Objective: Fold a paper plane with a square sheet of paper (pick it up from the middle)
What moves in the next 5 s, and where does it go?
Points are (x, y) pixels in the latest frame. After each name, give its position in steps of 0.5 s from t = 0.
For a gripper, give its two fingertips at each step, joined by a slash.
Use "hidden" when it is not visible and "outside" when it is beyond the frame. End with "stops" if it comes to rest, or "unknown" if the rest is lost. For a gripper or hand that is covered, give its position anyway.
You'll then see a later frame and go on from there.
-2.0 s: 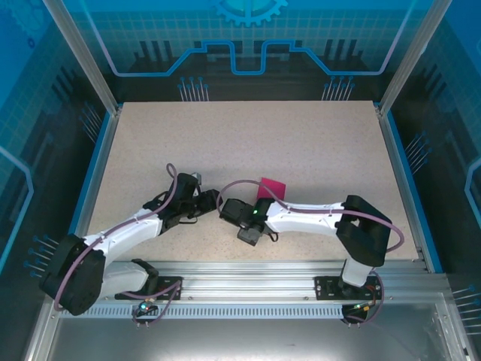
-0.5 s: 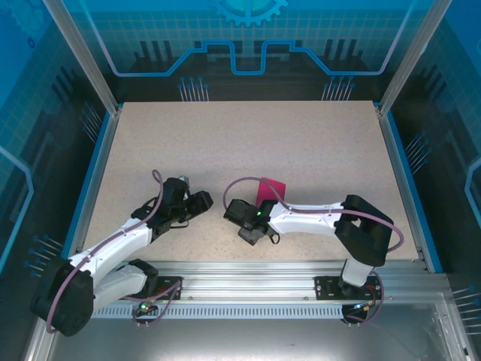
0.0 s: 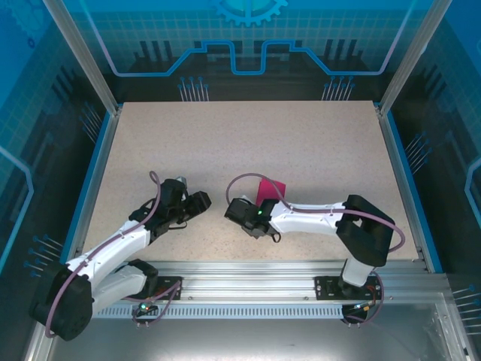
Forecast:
robot's left gripper: (194, 207)/(207, 200) (195, 208)/(208, 201) (210, 210)/(223, 205) (243, 206)/(252, 204) (264, 209)/(270, 208) stops
robot's right gripper: (256, 224)/(265, 214) (264, 220)/(266, 218) (268, 217)/(268, 217) (274, 214)/(274, 214) (274, 211)/(275, 211) (273, 212)/(276, 212) (271, 214)/(275, 214) (274, 212)/(274, 213) (276, 214)/(277, 214) stops

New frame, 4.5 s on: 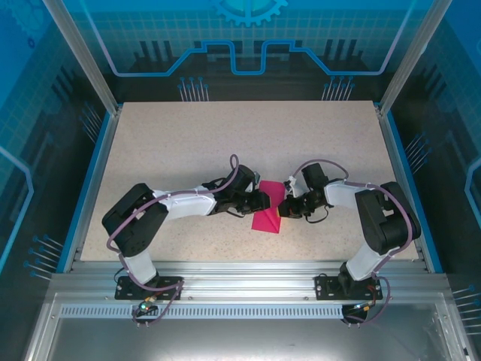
robot's right gripper: (278, 215)/(278, 215) (278, 214)/(279, 214) (278, 214)/(280, 215) (278, 214)/(280, 215) (278, 214)/(279, 214) (279, 210)/(284, 210) (275, 221)/(276, 221) (275, 225)/(276, 225) (276, 227)/(278, 227) (279, 228)/(281, 228) (273, 230)/(276, 230)

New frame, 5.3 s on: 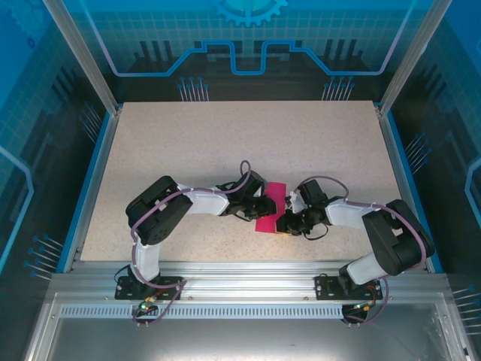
robot's left gripper: (270, 213)/(274, 212) (271, 213)/(275, 212) (271, 213)/(276, 212) (272, 212)/(278, 211) (280, 215)/(284, 213) (275, 216)/(280, 215) (272, 212)/(277, 210) (268, 207)/(273, 206) (261, 201)/(267, 200) (263, 198)/(268, 197) (268, 207)/(273, 206)

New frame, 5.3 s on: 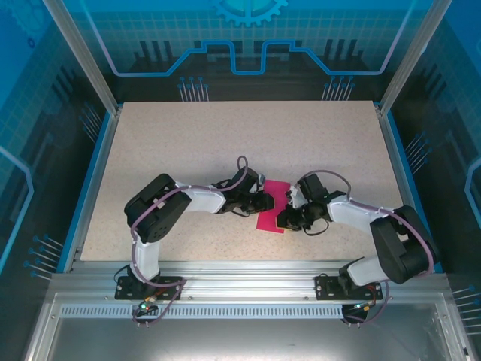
robot's right gripper: (277, 226)/(278, 226) (271, 220)/(273, 221) (271, 222)/(274, 223) (276, 230)/(279, 231) (288, 224)/(296, 227) (282, 216)/(292, 220) (283, 214)/(291, 217) (282, 208)/(291, 212) (281, 208)/(289, 212) (282, 207)/(290, 211) (285, 204)/(292, 208)

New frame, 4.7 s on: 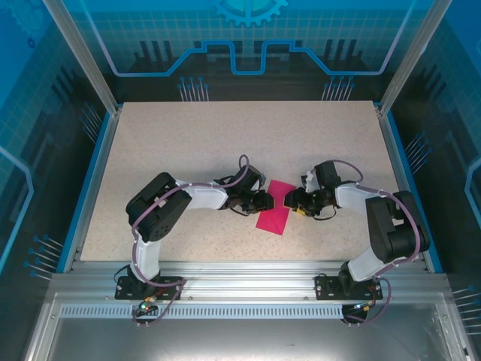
red folded paper sheet: (276, 208) (276, 208) (276, 208) (276, 207) (276, 207) (276, 207) (275, 206) (282, 193) (283, 184) (262, 201) (248, 205)
robot's left gripper: (268, 208)/(272, 207) (268, 208)/(272, 207) (268, 208)/(272, 207) (268, 208)/(272, 207) (268, 208)/(272, 207) (268, 209)/(273, 207) (268, 209)/(273, 207) (261, 199)/(267, 197) (207, 196)/(216, 192) (175, 202)/(186, 194) (193, 205)/(204, 199)
robot's right gripper: (284, 205)/(293, 209) (285, 204)/(292, 209) (284, 202)/(291, 206) (286, 195)/(294, 200) (284, 197)/(291, 202) (280, 207)/(287, 211) (280, 214)/(283, 215) (285, 205)/(285, 205) (297, 190)/(298, 189) (254, 207)/(257, 205) (240, 201)/(252, 200)

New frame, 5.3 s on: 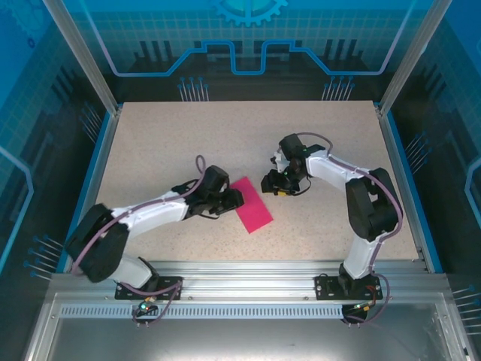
robot's left gripper: (230, 205)/(240, 201) (233, 204)/(242, 199) (234, 201)/(242, 197) (242, 196)/(250, 192) (245, 206)/(256, 206) (252, 223)/(267, 232) (253, 221)/(266, 229) (255, 220)/(260, 223) (253, 219)/(253, 219) (254, 218)/(254, 218) (250, 216)/(250, 216)
robot's right gripper: (264, 192)/(274, 194) (255, 199)/(263, 200) (257, 203)/(259, 204) (263, 210)/(265, 211) (262, 206)/(263, 207) (261, 206)/(263, 207) (261, 206)/(262, 207) (261, 207)/(263, 208) (261, 206)/(265, 208) (256, 191)/(261, 192) (254, 199)/(257, 200)

